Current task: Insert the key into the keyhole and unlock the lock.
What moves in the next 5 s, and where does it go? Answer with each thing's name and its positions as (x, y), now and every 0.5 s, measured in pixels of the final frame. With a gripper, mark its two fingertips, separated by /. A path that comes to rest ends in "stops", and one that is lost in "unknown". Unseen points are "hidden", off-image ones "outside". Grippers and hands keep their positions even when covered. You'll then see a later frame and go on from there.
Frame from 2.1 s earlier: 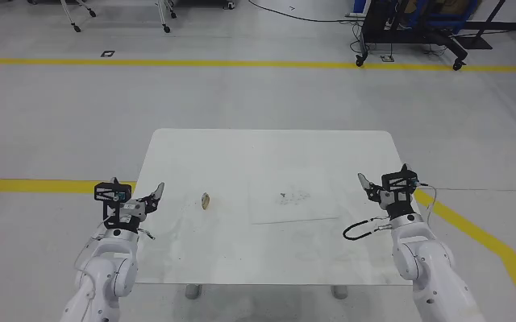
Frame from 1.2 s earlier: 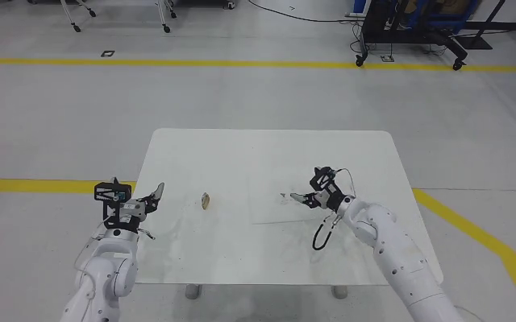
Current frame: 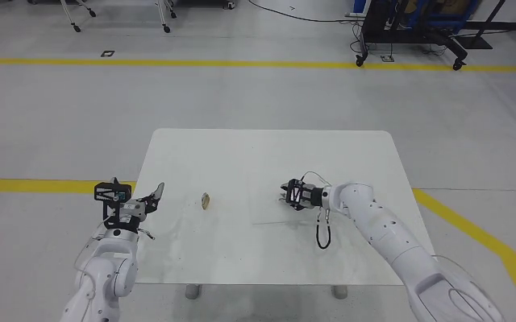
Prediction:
small silver key: (283, 196) (283, 192) (287, 187) (287, 187) (287, 187) (287, 187) (287, 187) (285, 188) (290, 169) (276, 166) (272, 167)
robot's left gripper: (116, 180)/(168, 185) (116, 180)/(168, 185) (116, 180)/(168, 185) (159, 168)/(205, 189) (245, 155)/(276, 189) (250, 164)/(274, 197) (240, 138)/(272, 171) (209, 125)/(253, 156) (187, 145)/(225, 149) (237, 170)/(252, 167) (250, 175)/(264, 175)
robot's right gripper: (279, 201)/(282, 186) (281, 191)/(281, 190) (285, 185)/(285, 185) (285, 185)/(285, 185) (285, 185)/(285, 185) (285, 185)/(285, 185) (285, 185)/(285, 185) (284, 184)/(284, 184) (293, 160)/(293, 159) (276, 163)/(276, 163) (277, 159)/(277, 159)

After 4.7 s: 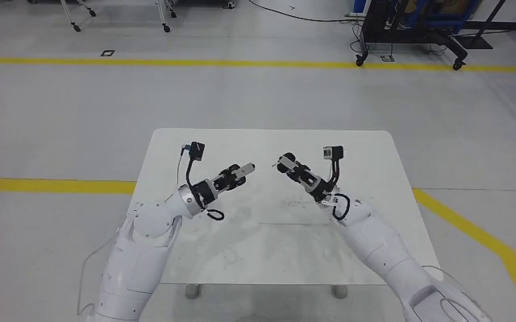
small silver key: (277, 164) (269, 168) (264, 170) stops
robot's left gripper: (243, 172)/(253, 167) (257, 174)/(266, 174) (261, 175)/(265, 175) (261, 173)/(263, 173) (260, 172)/(260, 172) (260, 173)/(261, 173) (259, 173)/(263, 173) (261, 174)/(261, 174) (255, 170)/(256, 170) (258, 172)/(258, 172) (258, 174)/(262, 174)
robot's right gripper: (280, 157)/(280, 157) (271, 162)/(271, 162) (262, 166)/(262, 166) stops

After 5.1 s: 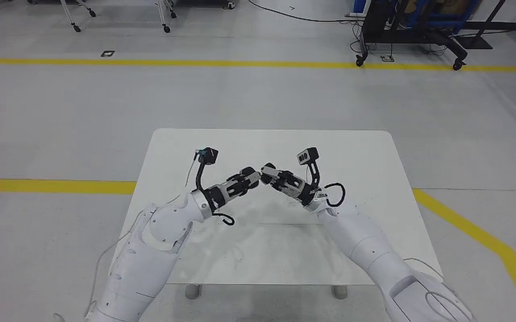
small silver key: (261, 170) (260, 170) (255, 165) (271, 196) (274, 208) (275, 214) (276, 215) (276, 215) (279, 208) (281, 204) (281, 204)
robot's left gripper: (259, 174)/(262, 174) (259, 174)/(260, 174) (253, 167)/(254, 167) (270, 196)/(270, 196) (274, 212)/(274, 212) (274, 214)/(275, 214) (275, 215)/(275, 215) (275, 216)/(275, 216) (262, 203)/(275, 202) (249, 189)/(273, 199) (190, 186)/(224, 203)
robot's right gripper: (262, 168)/(262, 168) (262, 167)/(261, 169) (276, 164)/(258, 177) (290, 185)/(285, 188) (282, 207)/(280, 210) (276, 215)/(275, 217) (274, 216)/(274, 217) (276, 217)/(276, 217) (280, 208)/(279, 208) (282, 204)/(282, 204) (282, 204)/(282, 204)

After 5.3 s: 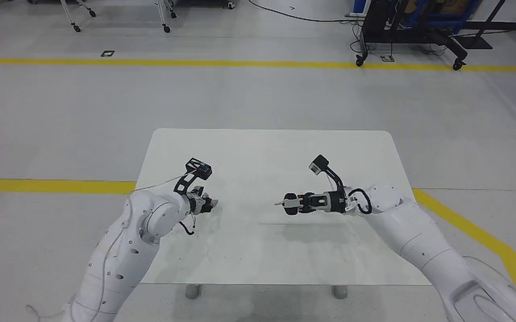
small silver key: (281, 204) (281, 204) (281, 204) (281, 204) (281, 204) (281, 202) (277, 195) (269, 187) (258, 178) (248, 169) (252, 165)
brass padlock: (206, 201) (206, 201) (208, 199) (211, 200) (214, 197) (219, 191) (230, 189) (235, 187) (235, 187) (235, 187) (237, 179)
robot's left gripper: (201, 194)/(221, 204) (202, 197)/(213, 203) (208, 200)/(209, 201) (207, 196)/(216, 201) (210, 198)/(210, 198) (214, 187)/(215, 187) (232, 181)/(232, 181) (237, 178)/(237, 178) (242, 182)/(242, 182) (245, 181)/(245, 180) (244, 174)/(244, 173)
robot's right gripper: (282, 204)/(282, 204) (282, 204)/(282, 204) (282, 204)/(282, 204) (282, 204)/(282, 204) (282, 204)/(282, 204) (282, 204)/(282, 204) (275, 192)/(275, 192) (262, 189)/(262, 189) (259, 168)/(259, 168) (249, 170)/(249, 170) (253, 167)/(253, 167)

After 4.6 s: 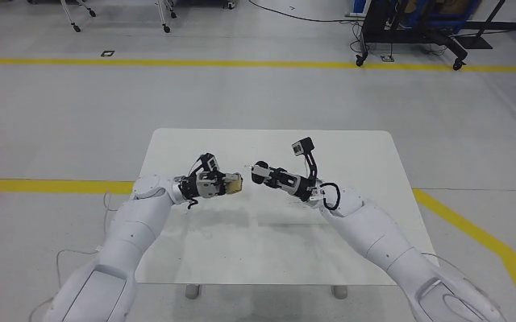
small silver key: (251, 167) (253, 164) (253, 161) (245, 165) (242, 163) stops
brass padlock: (234, 184) (238, 177) (240, 165) (233, 152) stops
robot's left gripper: (243, 178)/(243, 178) (245, 169)/(245, 168) (248, 160)/(248, 159) (237, 144)/(237, 144) stops
robot's right gripper: (252, 168)/(252, 168) (254, 163)/(254, 163) (253, 162)/(253, 162) (247, 168)/(247, 168) (242, 164)/(242, 164) (242, 162)/(242, 162) (245, 160)/(245, 160) stops

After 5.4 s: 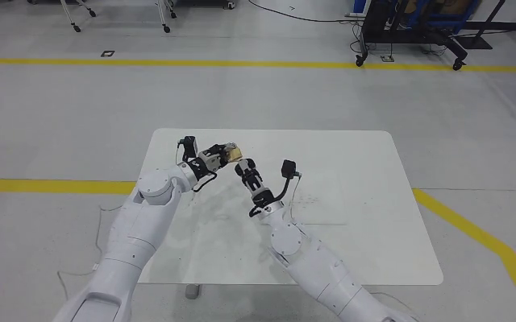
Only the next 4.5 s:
brass padlock: (233, 153) (235, 152) (237, 157) (237, 158) (236, 157) (236, 156) (238, 156) (238, 156) (239, 157) (243, 159)
robot's left gripper: (238, 146)/(237, 146) (236, 145)/(236, 145) (242, 153)/(242, 152) (241, 152)/(241, 151) (240, 150)/(240, 150) (239, 148)/(239, 148) (240, 149)/(240, 149) (240, 150)/(240, 149) (241, 151)/(241, 151) (245, 153)/(245, 153)
robot's right gripper: (241, 160)/(241, 160) (236, 163)/(236, 163) (249, 158)/(249, 158) (249, 159)/(249, 159) (245, 165)/(245, 165) stops

